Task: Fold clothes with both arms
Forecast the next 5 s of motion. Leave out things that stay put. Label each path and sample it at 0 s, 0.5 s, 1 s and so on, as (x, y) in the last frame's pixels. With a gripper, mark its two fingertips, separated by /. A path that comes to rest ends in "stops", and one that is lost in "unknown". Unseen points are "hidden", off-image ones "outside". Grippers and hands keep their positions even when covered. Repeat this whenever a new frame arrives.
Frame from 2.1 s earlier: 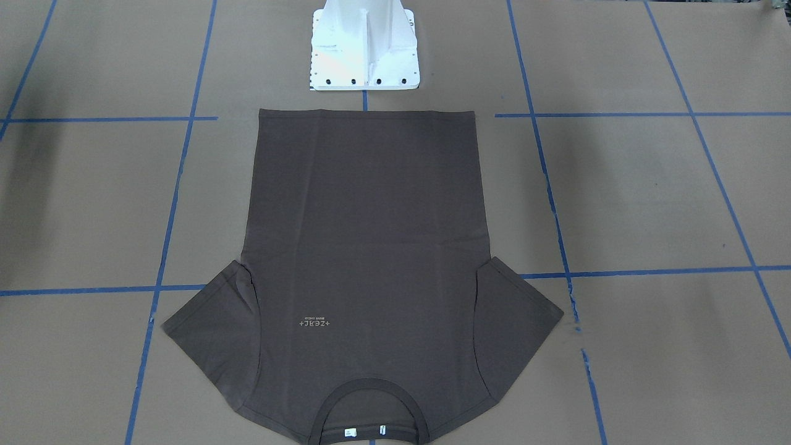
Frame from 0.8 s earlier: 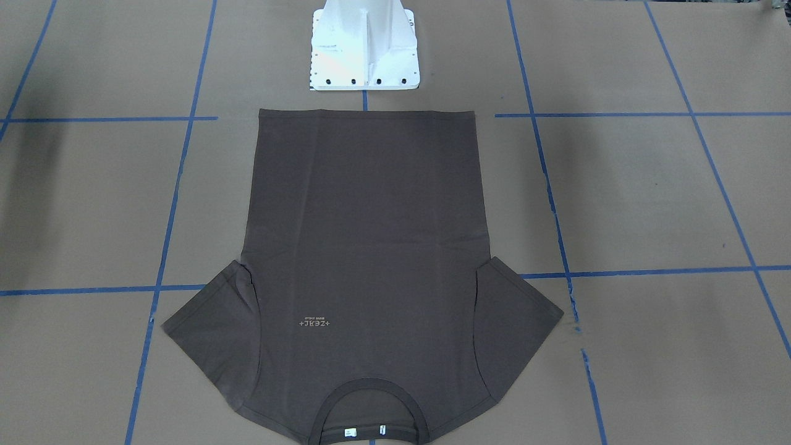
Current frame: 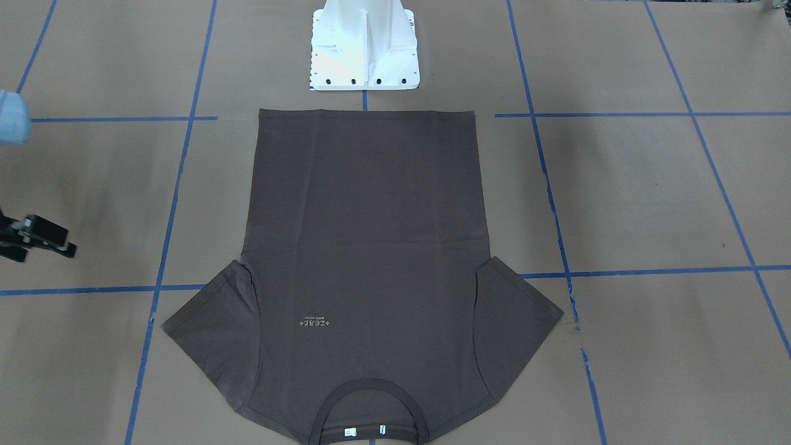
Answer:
robot's left gripper: outside outside outside outside outside outside outside outside/(782, 174) (697, 243)/(655, 231) (595, 277)/(554, 276) (569, 301)/(534, 302)
robot's right gripper: (70, 252)/(23, 257) (140, 325)/(96, 325) (191, 331)/(149, 327) (188, 330)/(162, 327) (198, 327)/(197, 327) (266, 326)/(265, 326) (284, 331)/(282, 331) (296, 314)/(261, 310) (246, 253)/(203, 252) (217, 223)/(175, 222) (210, 222)/(169, 222)

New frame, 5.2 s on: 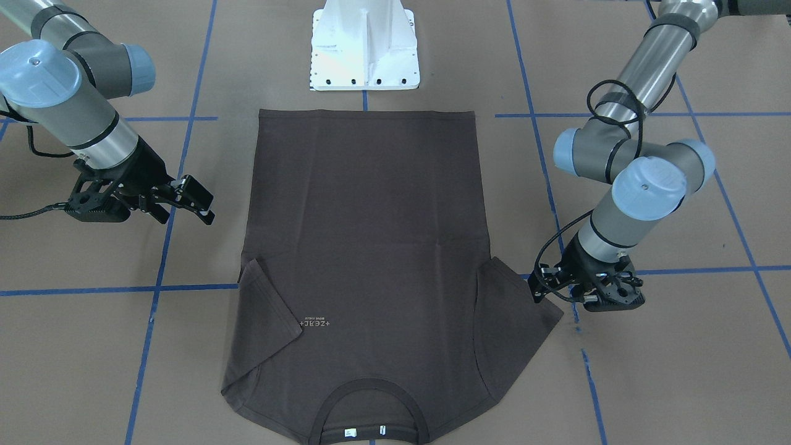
robot's left gripper: (567, 303)/(533, 305) (563, 304)/(537, 306) (564, 307)/(539, 308) (567, 311)/(544, 313) (565, 313)/(545, 315) (560, 315)/(549, 316) (539, 319)/(538, 319) (495, 322)/(494, 322) (468, 313)/(467, 313) (462, 310)/(461, 310) (461, 286)/(431, 291)
robot's right gripper: (210, 223)/(168, 222) (209, 224)/(168, 223) (208, 225)/(166, 223) (205, 225)/(164, 223) (201, 225)/(160, 223) (201, 225)/(160, 223) (201, 225)/(160, 223) (202, 225)/(161, 223) (204, 225)/(163, 223) (206, 226)/(165, 224) (232, 213)/(192, 212)

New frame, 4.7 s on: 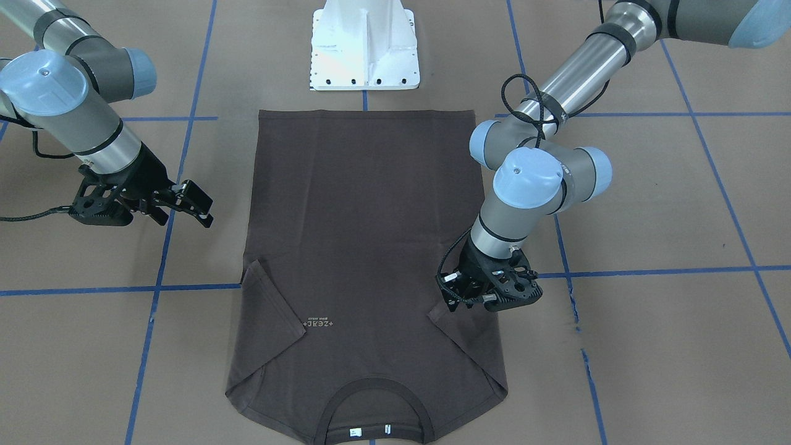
robot's left gripper: (463, 307)/(453, 309) (455, 255)/(417, 258) (454, 212)/(419, 211) (468, 202)/(433, 202) (468, 200)/(432, 200) (467, 200)/(431, 199) (467, 200)/(431, 199) (465, 174)/(430, 173) (469, 126)/(438, 130) (474, 109)/(444, 117) (480, 107)/(452, 115)
robot's right gripper: (212, 224)/(171, 222) (262, 192)/(224, 187) (293, 130)/(259, 122) (281, 120)/(250, 108) (283, 122)/(257, 110) (278, 122)/(256, 111) (267, 119)/(265, 118) stops

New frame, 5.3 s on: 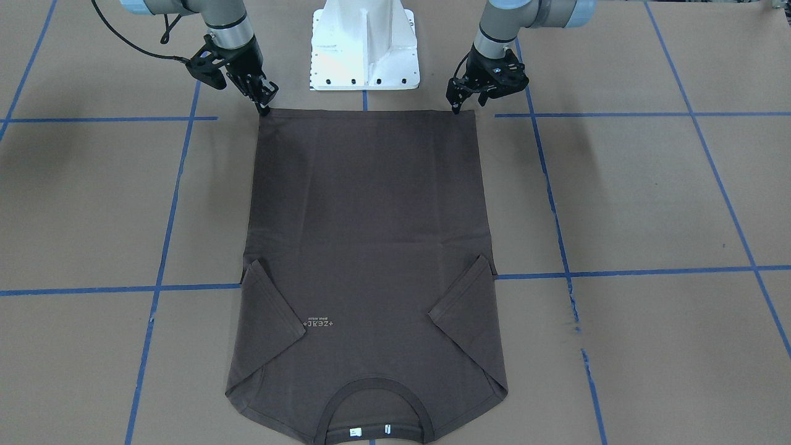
dark brown T-shirt: (368, 278) (368, 278) (368, 278) (368, 274) (364, 253) (361, 232) (362, 251) (363, 271) (363, 287) stops
robot's left gripper: (478, 108)/(454, 115) (475, 110)/(455, 116) (471, 112)/(459, 116) (462, 111)/(461, 111) (458, 95)/(458, 95) (452, 57)/(452, 57) (447, 91)/(447, 91) (476, 188)/(476, 188) (501, 266)/(500, 266) (497, 309)/(497, 309) (499, 320)/(498, 320)
robot's right gripper: (266, 115)/(265, 115) (264, 116)/(264, 116) (263, 117)/(263, 116) (263, 116)/(263, 116) (259, 100)/(258, 99) (246, 73)/(245, 73) (245, 111)/(244, 111) (240, 207)/(239, 206) (224, 289)/(223, 288) (228, 327)/(227, 326) (234, 339)/(231, 337)

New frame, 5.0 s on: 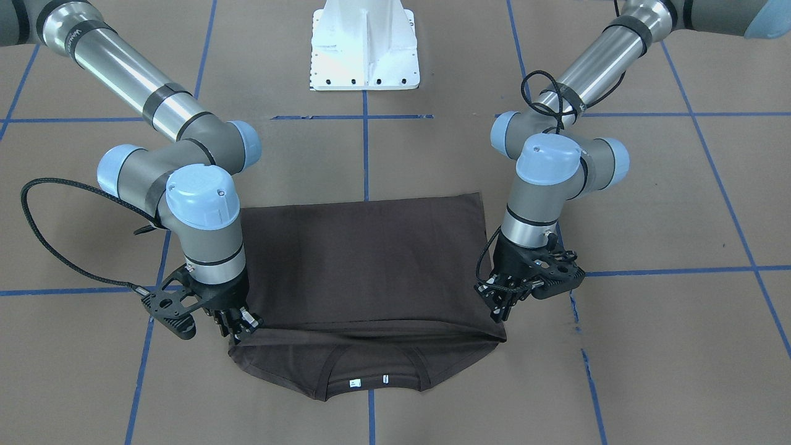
dark brown T-shirt: (365, 292) (365, 292) (365, 292) (365, 292) (365, 292) (356, 277) (343, 255) (323, 209) (302, 163) stops
robot's left gripper: (499, 320)/(498, 320) (495, 314)/(478, 320) (493, 306)/(476, 311) (494, 305)/(477, 311) (494, 305)/(478, 311) (494, 305)/(477, 310) (477, 289)/(460, 292) (458, 240)/(429, 241) (448, 187)/(419, 192) (446, 163)/(420, 167) (437, 160)/(419, 163)
robot's right gripper: (235, 340)/(231, 337) (248, 299)/(227, 285) (249, 230)/(230, 216) (253, 221)/(235, 207) (247, 218)/(242, 213) (248, 200)/(247, 199) (246, 94)/(246, 94) (255, 44)/(254, 44) (262, 48)/(244, 41) (259, 70)/(227, 56) (257, 77)/(225, 63)

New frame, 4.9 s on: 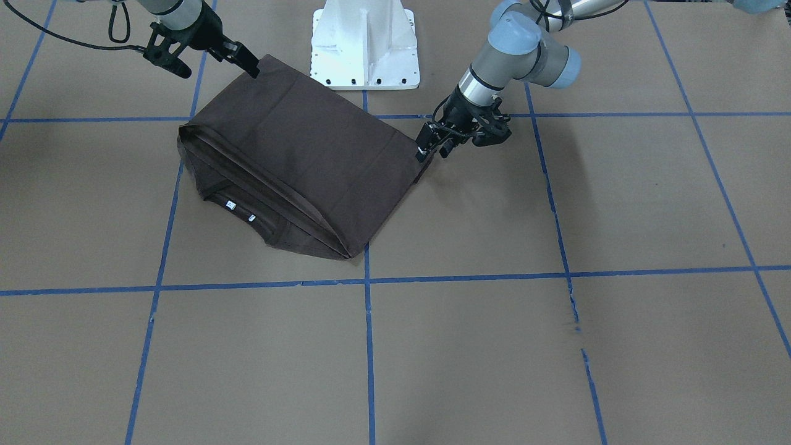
dark brown T-shirt: (300, 159) (300, 159) (306, 169) (316, 184) (335, 227) (350, 260) stops
robot's left gripper: (440, 159)/(418, 163) (428, 160)/(425, 160) (433, 169)/(432, 169) (435, 266)/(434, 266) (434, 342)/(433, 342) (437, 359)/(435, 360) (473, 309)/(449, 311) (474, 300)/(448, 303) (472, 299)/(446, 301) (469, 296)/(444, 299) (466, 287)/(440, 288)
robot's right gripper: (257, 77)/(225, 62) (256, 79)/(225, 64) (266, 83)/(235, 69) (283, 93)/(251, 80) (288, 109)/(257, 97) (296, 137)/(264, 124) (312, 156)/(275, 148) (321, 156)/(281, 153) (310, 163)/(271, 159) (276, 156)/(234, 152) (298, 157)/(262, 143)

